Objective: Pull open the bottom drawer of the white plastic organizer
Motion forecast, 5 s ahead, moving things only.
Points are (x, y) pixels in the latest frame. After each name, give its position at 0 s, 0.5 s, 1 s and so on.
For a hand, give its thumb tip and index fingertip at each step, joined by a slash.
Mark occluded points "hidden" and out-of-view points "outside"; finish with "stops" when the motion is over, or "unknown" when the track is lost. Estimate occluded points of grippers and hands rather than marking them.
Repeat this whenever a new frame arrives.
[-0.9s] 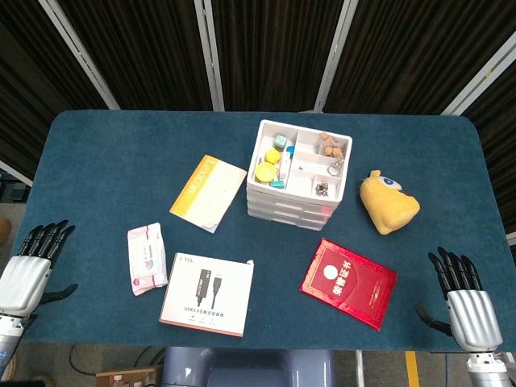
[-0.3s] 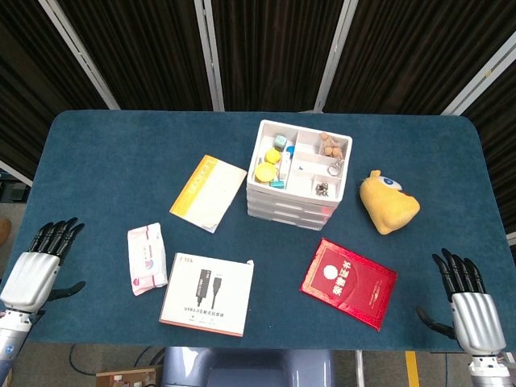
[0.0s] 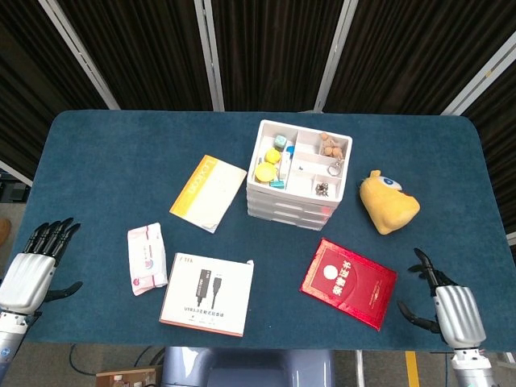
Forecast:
clear plastic drawer: (285, 216) (285, 216) (285, 216) (285, 216) (285, 216) (285, 216) (285, 216) (285, 216) (282, 222) (279, 228) (278, 229)
left robot hand: (81, 283)/(80, 224) (77, 282)/(73, 223) (74, 282)/(68, 223) stops
right robot hand: (399, 302)/(415, 249) (356, 292)/(349, 254) (290, 289)/(286, 252) (273, 268)/(274, 238) (273, 252)/(280, 227) (275, 241)/(281, 219) (274, 239)/(278, 218) (272, 237)/(273, 218) (269, 244)/(267, 225) (261, 259)/(265, 233) (253, 268)/(259, 237)

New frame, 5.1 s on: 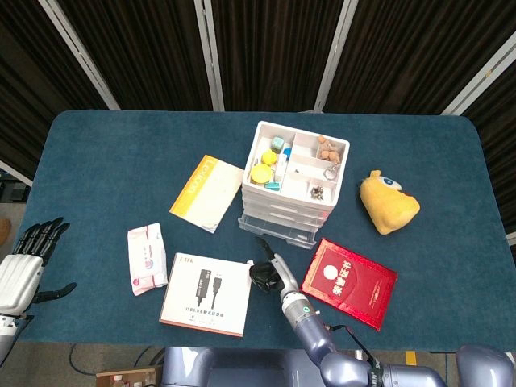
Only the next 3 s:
clear plastic drawer: (278, 229) (278, 229) (277, 231) (274, 237) (272, 245) stops
right robot hand: (252, 270)/(258, 238) (269, 263)/(273, 230) (281, 258)/(277, 235) (277, 274)/(268, 255) (270, 282)/(274, 253) (280, 286)/(288, 246) (346, 290)/(352, 241)

